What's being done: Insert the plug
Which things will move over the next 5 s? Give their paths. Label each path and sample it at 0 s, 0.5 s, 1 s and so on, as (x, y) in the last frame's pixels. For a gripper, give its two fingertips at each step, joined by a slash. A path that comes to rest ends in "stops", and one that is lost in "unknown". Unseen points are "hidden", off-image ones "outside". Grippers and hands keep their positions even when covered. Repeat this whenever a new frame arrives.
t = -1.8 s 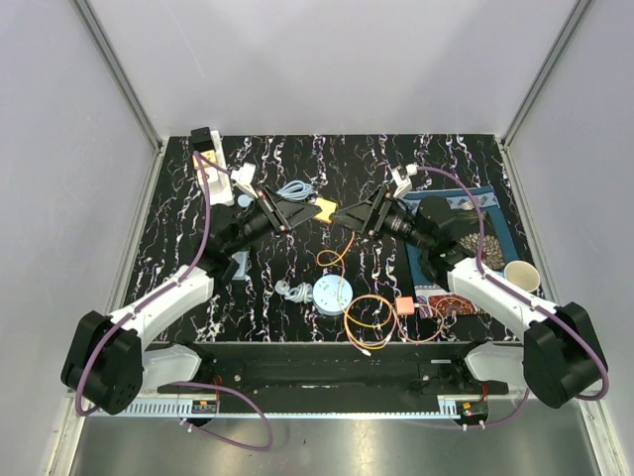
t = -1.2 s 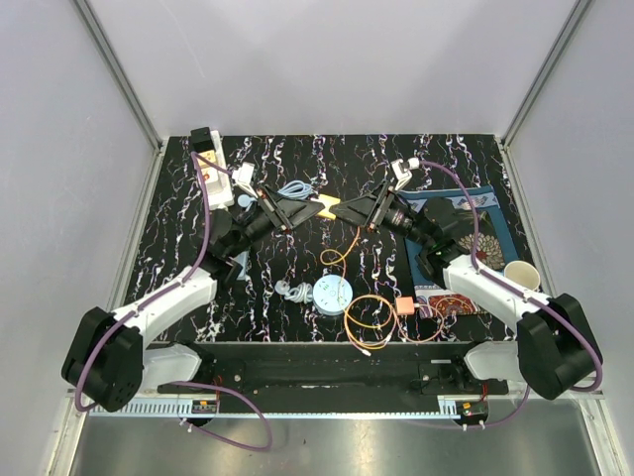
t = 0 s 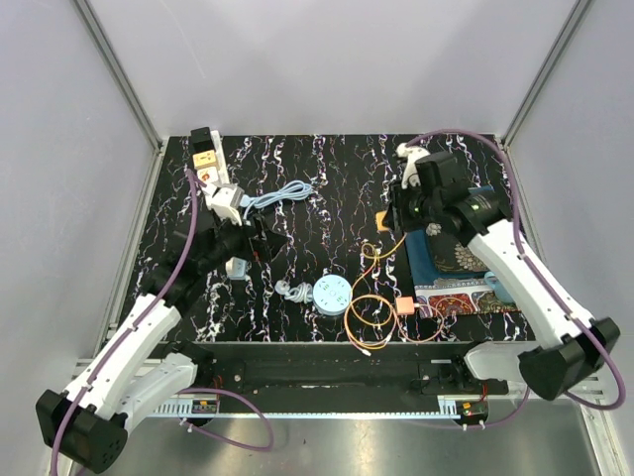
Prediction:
yellow charger plug: (384, 221) (357, 265) (342, 277) (346, 281) (344, 280) (344, 281) (344, 282) (342, 271) (339, 250) stops
round light blue socket hub: (332, 295) (332, 295) (332, 295) (332, 295) (332, 295) (331, 295) (332, 296) (330, 285) (327, 263) stops
yellow charging cable: (372, 300) (367, 307) (368, 314) (368, 314) (368, 314) (368, 314) (368, 314) (367, 312) (366, 306) stops
left gripper: (287, 239)/(277, 250) (286, 255)/(277, 266) (288, 266)/(277, 276) (287, 267)/(276, 277) (284, 266)/(274, 277) (276, 260)/(265, 275) (267, 254)/(257, 272) (264, 251)/(255, 271) (263, 252)/(254, 272) (264, 255)/(255, 274) (257, 256)/(249, 277)
right gripper: (388, 215)/(389, 227) (354, 260)/(364, 266) (338, 273)/(349, 277) (340, 276)/(352, 278) (339, 276)/(350, 277) (338, 276)/(350, 277) (337, 280)/(350, 278) (335, 270)/(348, 267) (330, 253)/(344, 243) (340, 242)/(354, 239) (336, 246)/(349, 244)

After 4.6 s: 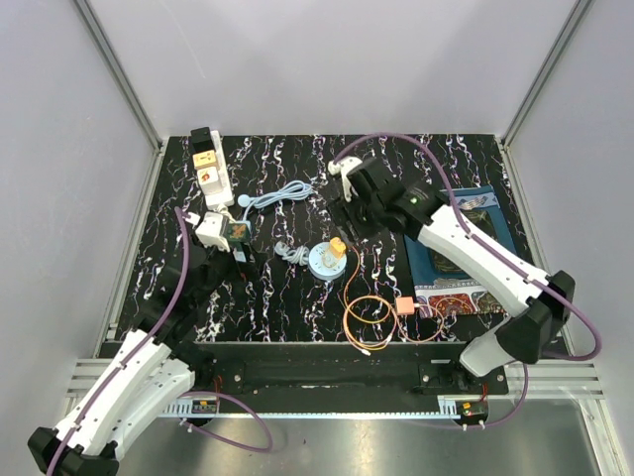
yellow charging cable: (366, 305) (366, 305) (366, 305) (366, 305) (366, 305) (366, 302) (366, 304) (366, 304) (365, 300) (362, 271) (377, 274)
left gripper: (265, 256)/(256, 275) (254, 257)/(246, 278) (244, 257)/(237, 281) (236, 258)/(229, 284) (236, 258)/(229, 284) (243, 256)/(236, 282) (263, 262)/(253, 281) (272, 264)/(260, 281) (268, 266)/(254, 285) (269, 261)/(256, 279) (274, 259)/(264, 276)
right gripper: (343, 239)/(357, 238) (334, 249)/(346, 246) (325, 259)/(335, 254) (316, 265)/(325, 259) (309, 256)/(319, 252) (334, 215)/(347, 221) (364, 235)/(375, 240) (361, 250)/(370, 253) (357, 244)/(363, 248) (373, 205)/(377, 208) (415, 212)/(419, 216)

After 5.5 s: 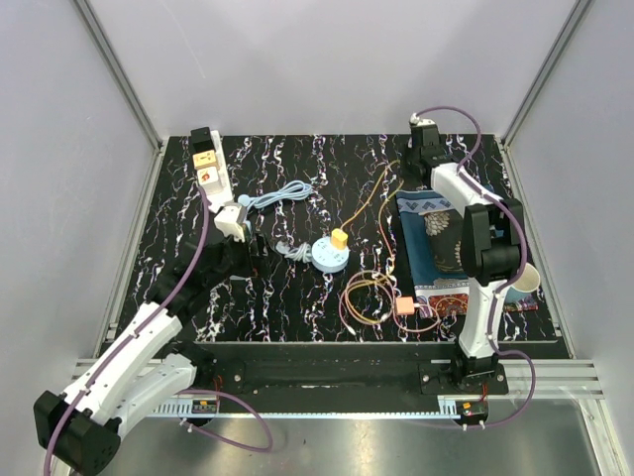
yellow charger plug: (339, 238) (339, 223) stops
round light blue socket hub: (330, 255) (335, 240) stops
salmon pink charger plug: (404, 305) (404, 305) (404, 305) (404, 305) (404, 305) (404, 305) hidden hidden hidden hidden (326, 253)
yellow charging cable: (374, 251) (377, 232) (376, 240) (374, 246) stops
pink charging cable: (385, 303) (382, 292) (382, 292) (382, 292) (382, 292) (382, 292) (377, 288) (371, 284) (367, 282) (366, 281) (363, 276)
left gripper: (274, 253)/(266, 270) (280, 253)/(269, 269) (287, 251)/(275, 266) (292, 250)/(280, 264) (294, 250)/(281, 264) (295, 251)/(282, 265) (313, 252)/(300, 264) (332, 256)/(318, 265) (347, 258)/(336, 264) (349, 262)/(342, 267) (330, 252)/(326, 258)
right gripper: (405, 173)/(410, 177) (401, 178)/(413, 184) (401, 241)/(414, 244) (400, 293)/(414, 295) (400, 297)/(414, 300) (399, 300)/(413, 304) (379, 290)/(391, 292) (357, 279)/(367, 283) (341, 273)/(350, 280) (339, 273)/(348, 280) (342, 248)/(350, 255)

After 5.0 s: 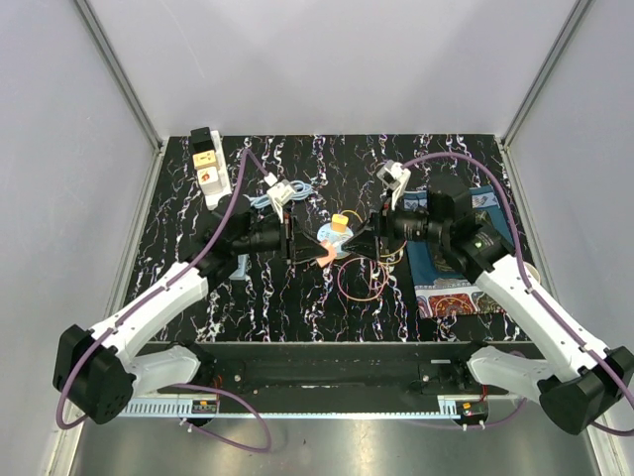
salmon pink charger plug: (326, 253) (326, 252) (330, 252) (331, 237) (333, 224) (332, 232) (332, 238) (333, 240) (333, 240) hidden hidden
left gripper: (328, 251)/(324, 257) (326, 248)/(325, 256) (330, 245)/(329, 256) (319, 243)/(311, 257) (300, 244)/(284, 262) (285, 251)/(271, 269) (274, 257)/(263, 275) stops
right gripper: (342, 246)/(351, 253) (338, 246)/(338, 258) (338, 248)/(335, 258) (337, 234)/(336, 244) (335, 220)/(337, 230) (332, 228)/(338, 236) (329, 234)/(339, 241) (329, 235)/(339, 242) stops

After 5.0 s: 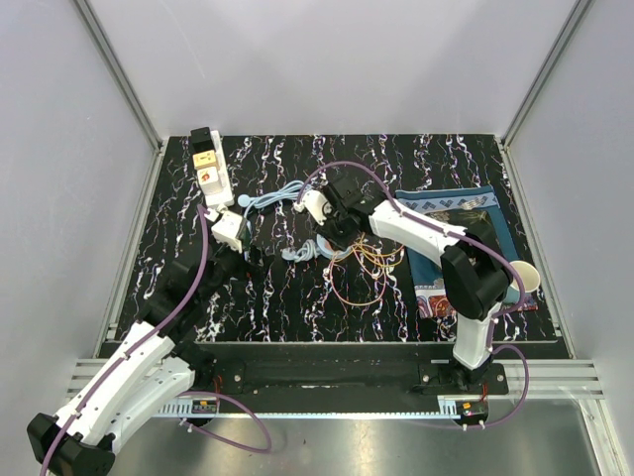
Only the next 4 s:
left gripper: (274, 257)/(263, 275) (274, 257)/(263, 275) (274, 256)/(263, 275) (273, 255)/(261, 275) (265, 247)/(256, 270) (230, 226)/(232, 255) (173, 214)/(190, 248) (139, 221)/(156, 258) (131, 226)/(150, 263)
right gripper: (328, 240)/(340, 247) (327, 244)/(339, 250) (327, 244)/(339, 250) (323, 244)/(338, 251) (318, 228)/(337, 236) (362, 194)/(379, 202) (464, 186)/(469, 207) (511, 196)/(495, 231) (515, 206)/(499, 244)

